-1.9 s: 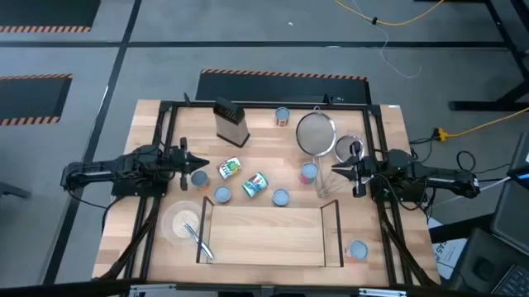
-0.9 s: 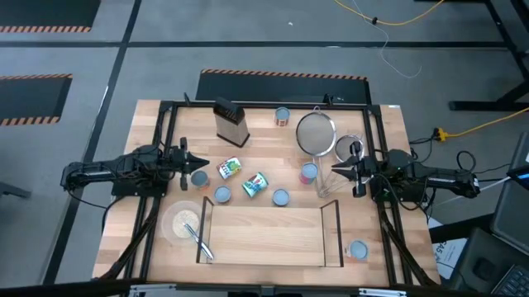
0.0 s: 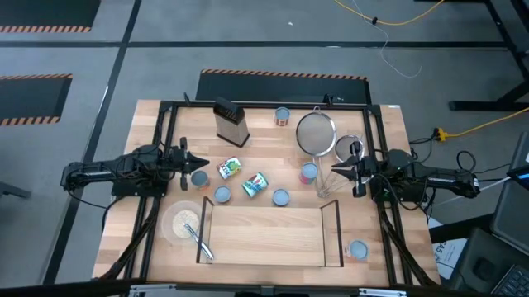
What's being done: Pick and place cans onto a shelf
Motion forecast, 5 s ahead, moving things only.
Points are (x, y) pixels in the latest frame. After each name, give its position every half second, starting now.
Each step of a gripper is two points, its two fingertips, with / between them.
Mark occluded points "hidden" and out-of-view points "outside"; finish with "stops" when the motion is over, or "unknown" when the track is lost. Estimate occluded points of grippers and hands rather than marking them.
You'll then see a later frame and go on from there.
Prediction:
robot's left gripper: (210, 163)/(210, 163) (210, 161)/(210, 165) (209, 159)/(210, 164) (212, 156)/(213, 162) (216, 158)/(216, 165) (216, 162)/(217, 168) stops

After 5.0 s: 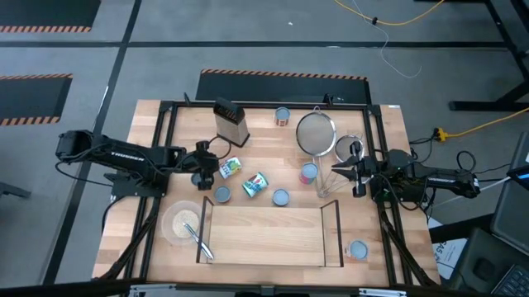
green and white labelled can: (230, 168) (231, 168) (226, 167) (221, 165) (218, 164) (222, 169) stops
robot's left gripper: (219, 163)/(220, 169) (220, 165)/(221, 166) (224, 163)/(224, 163) (214, 163)/(214, 163) (210, 167)/(210, 167) (212, 170)/(213, 170) (212, 169)/(214, 169) (211, 166)/(214, 167) (206, 159)/(209, 160) (214, 155)/(215, 158) (230, 168)/(231, 171)
robot's right gripper: (332, 170)/(331, 167) (332, 170)/(331, 167) (332, 170)/(331, 167) (332, 170)/(331, 167) (332, 170)/(331, 167) (332, 170)/(331, 167) (332, 170)/(331, 167) (332, 170)/(331, 167) (333, 166)/(333, 161) (340, 158)/(338, 149) (300, 151)/(302, 142)

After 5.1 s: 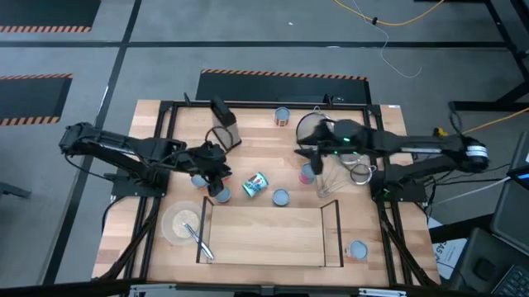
teal labelled can: (255, 185) (255, 185) (255, 185) (255, 185) (254, 184) (253, 181) (253, 179) (257, 172) (275, 155) (286, 154) (289, 160)
robot's right gripper: (293, 151)/(296, 143) (274, 171)/(275, 164) (268, 179)/(269, 173) (266, 186)/(267, 179) (264, 187)/(264, 181) (264, 185)/(264, 183) (264, 184)/(264, 184) (269, 177)/(269, 177) (288, 152)/(288, 152) (302, 157)/(302, 157) (303, 163)/(303, 163)

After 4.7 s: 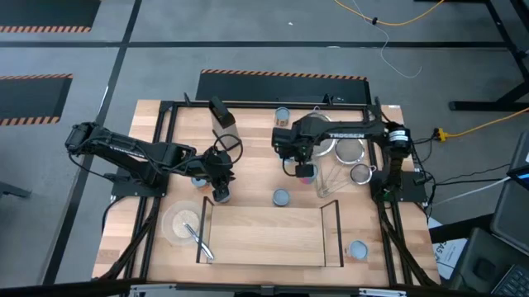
robot's left gripper: (234, 175)/(235, 178) (234, 175)/(235, 178) (234, 175)/(235, 178) (234, 175)/(235, 178) (234, 175)/(235, 178) (234, 175)/(235, 178) (217, 171)/(218, 174) (207, 152)/(209, 155) (204, 149)/(206, 153) (211, 160)/(213, 163) (213, 168)/(214, 171)
robot's right gripper: (302, 158)/(302, 158) (303, 163)/(303, 163) (302, 163)/(301, 162) (300, 163)/(300, 161) (298, 166)/(298, 161) (297, 162)/(296, 158) (260, 151)/(261, 146) (243, 168)/(243, 163) (232, 175)/(232, 170) (229, 175)/(229, 170) (231, 166)/(231, 161)

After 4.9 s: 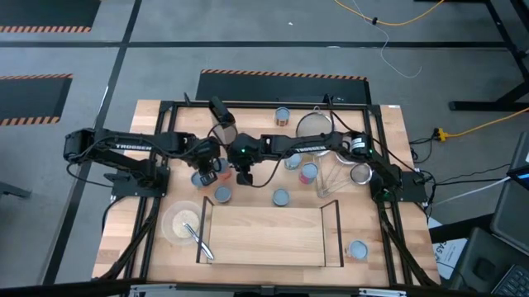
green and white labelled can: (222, 169) (225, 171) (225, 170) (225, 170) (225, 170) (225, 170) (226, 169) hidden hidden (295, 237) (304, 247)
robot's right gripper: (230, 168)/(230, 163) (233, 162)/(233, 157) (233, 163)/(232, 158) (226, 176)/(225, 170) (222, 179)/(221, 169) (223, 181)/(222, 172) (224, 176)/(224, 175) (244, 178)/(244, 178) (283, 208)/(283, 208) (299, 253)/(299, 252) (307, 258)/(307, 257)

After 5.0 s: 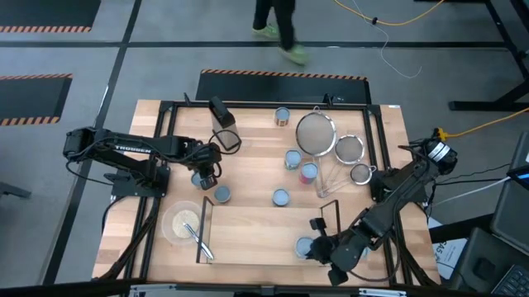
robot's right gripper: (307, 258)/(307, 257) (310, 256)/(309, 256) (311, 256)/(310, 254) (312, 259)/(310, 253) (314, 259)/(311, 252) (304, 232)/(302, 224) (292, 172)/(292, 166) (292, 163)/(293, 157) (292, 165)/(292, 160) stops

